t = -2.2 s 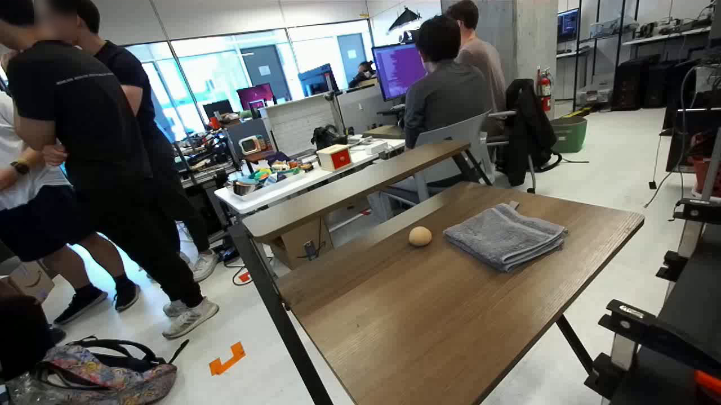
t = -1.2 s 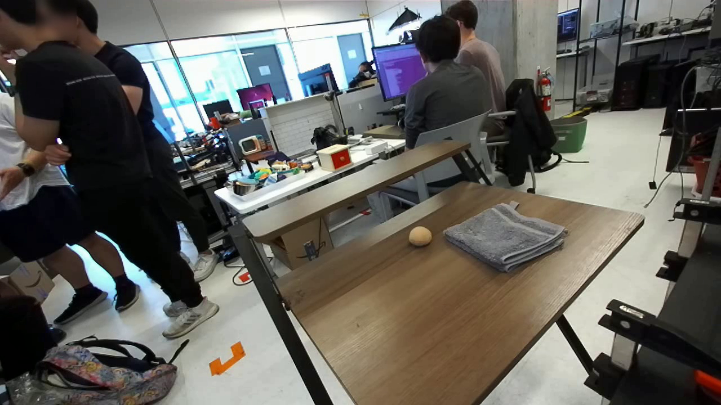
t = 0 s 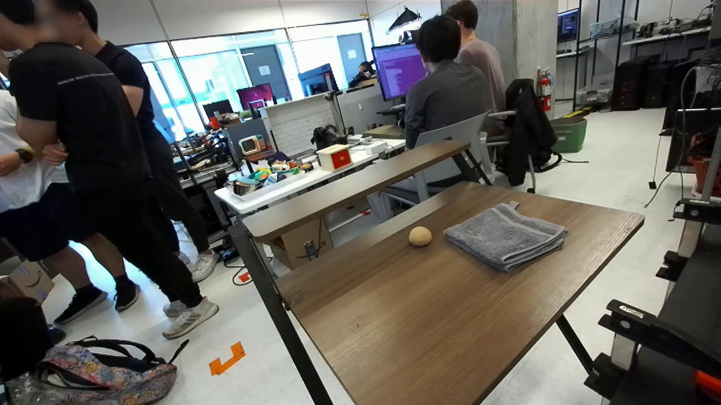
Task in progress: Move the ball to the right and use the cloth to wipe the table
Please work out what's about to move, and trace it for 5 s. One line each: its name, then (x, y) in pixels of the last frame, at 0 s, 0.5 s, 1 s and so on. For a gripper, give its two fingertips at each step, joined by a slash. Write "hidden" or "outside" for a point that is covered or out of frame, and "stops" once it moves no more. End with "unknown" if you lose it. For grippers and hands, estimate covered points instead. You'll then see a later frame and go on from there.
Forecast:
gripper: outside outside outside outside (624, 124)/(582, 145) (554, 111)/(503, 122) (548, 120)/(499, 131) (548, 123)/(498, 134) (493, 141)/(444, 144) (448, 152)/(405, 156) (439, 194)/(400, 201)

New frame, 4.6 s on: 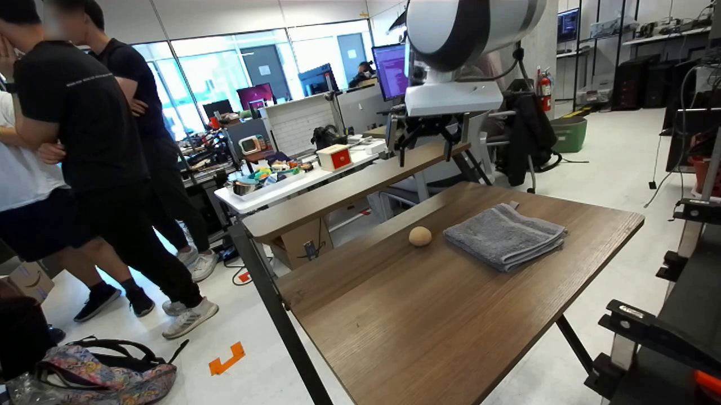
tan ball: (420, 236) (420, 236) (420, 236) (417, 235) (408, 217) (420, 173) (479, 184) (488, 194) stops
gripper: (445, 159)/(404, 164) (436, 201)/(398, 208) (430, 222)/(393, 229) (429, 236)/(401, 242) (410, 219)/(403, 220) (423, 172)/(418, 172) (489, 180)/(485, 180) (499, 196)/(489, 199) (486, 166)/(455, 172) (507, 177)/(467, 189) (491, 219)/(447, 226)

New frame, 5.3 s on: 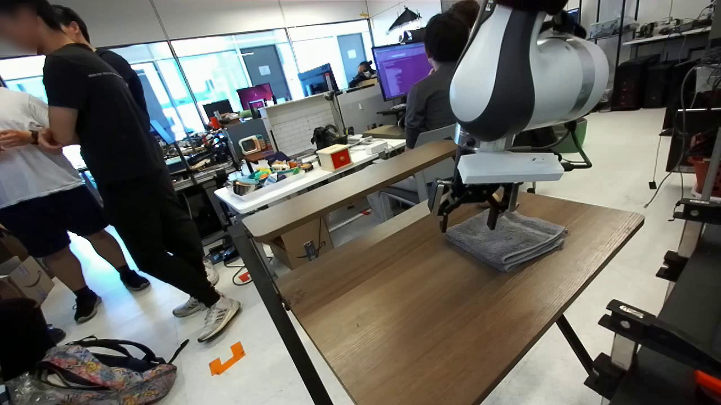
folded gray cloth: (505, 236) (505, 236) (505, 236) (504, 240) (503, 246) (464, 279) (458, 275) (446, 248) (414, 252) (373, 275) (403, 250)
gripper: (489, 226)/(445, 229) (520, 200)/(477, 209) (539, 195)/(495, 210) (531, 213)/(488, 224) (543, 241)/(499, 252) (498, 279)/(452, 289) (498, 273)/(452, 283) (477, 255)/(436, 260) (459, 240)/(422, 243) (407, 277)/(365, 279) (426, 259)/(387, 260)

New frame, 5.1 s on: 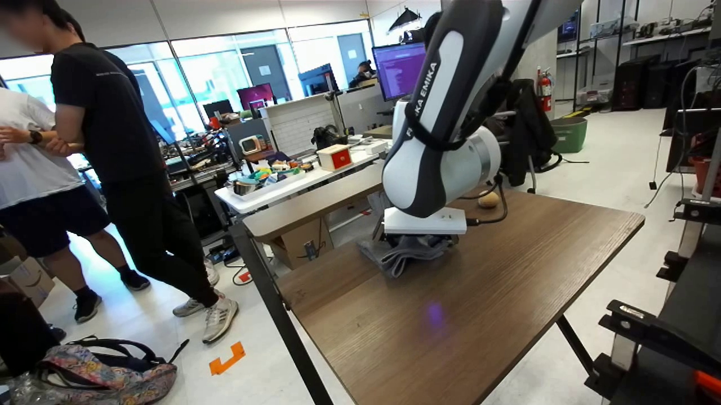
folded gray cloth: (408, 246) (394, 278) (410, 307) (458, 279) (464, 301) (459, 332) (505, 274) (532, 254) (553, 234) (540, 242) (497, 255)
gripper: (433, 254)/(394, 254) (435, 266)/(394, 270) (442, 320)/(395, 334) (507, 269)/(465, 282) (503, 298)/(461, 317) (497, 333)/(451, 359) (554, 265)/(511, 282) (569, 255)/(525, 273) (590, 228)/(545, 243) (593, 229)/(548, 245) (514, 291)/(466, 304)

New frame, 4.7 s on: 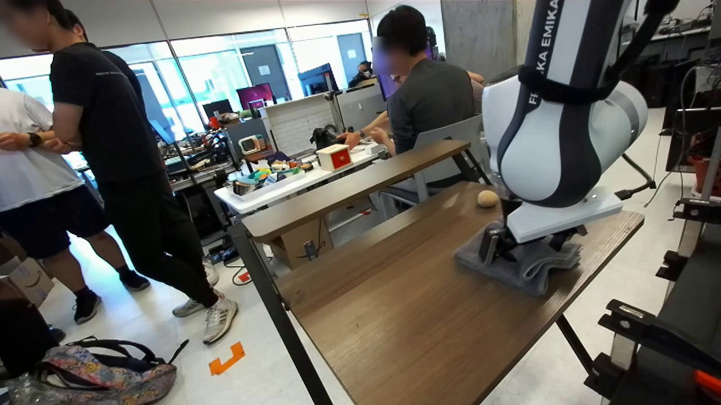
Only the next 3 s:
folded gray cloth: (518, 256) (479, 253) (440, 250) (390, 297) (403, 266) (407, 265) (409, 270)
gripper: (558, 256)/(512, 271) (494, 285)/(447, 294) (472, 256)/(431, 260) (428, 300)/(381, 305) (436, 271)/(394, 273) (439, 269)/(397, 271) (442, 247)/(398, 252)

